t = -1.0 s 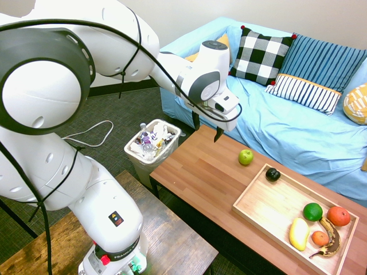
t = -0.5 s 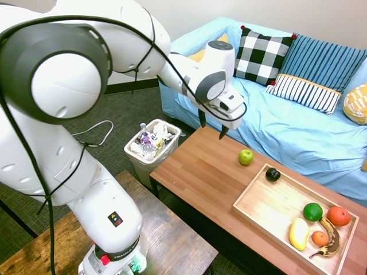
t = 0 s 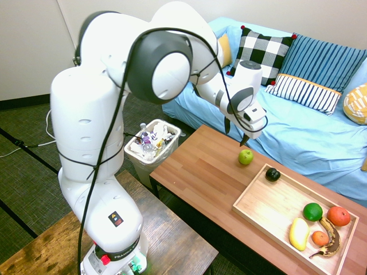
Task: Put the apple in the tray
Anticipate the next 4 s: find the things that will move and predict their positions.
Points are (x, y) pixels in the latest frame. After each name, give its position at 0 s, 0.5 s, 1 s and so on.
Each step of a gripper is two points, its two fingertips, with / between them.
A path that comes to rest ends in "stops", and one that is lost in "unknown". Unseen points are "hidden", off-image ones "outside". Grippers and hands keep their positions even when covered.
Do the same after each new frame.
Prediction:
green apple: (246, 157) (246, 157) (246, 157) (246, 157) (246, 156) (268, 164) (280, 181) (276, 198) (275, 203)
gripper: (243, 144)/(230, 132) (252, 150)/(242, 138) (253, 156)/(243, 145) (252, 162)/(242, 152) (251, 161)/(243, 152) (271, 159)/(263, 149) (286, 193)/(278, 180) (280, 206)/(274, 193) (279, 210)/(272, 196)

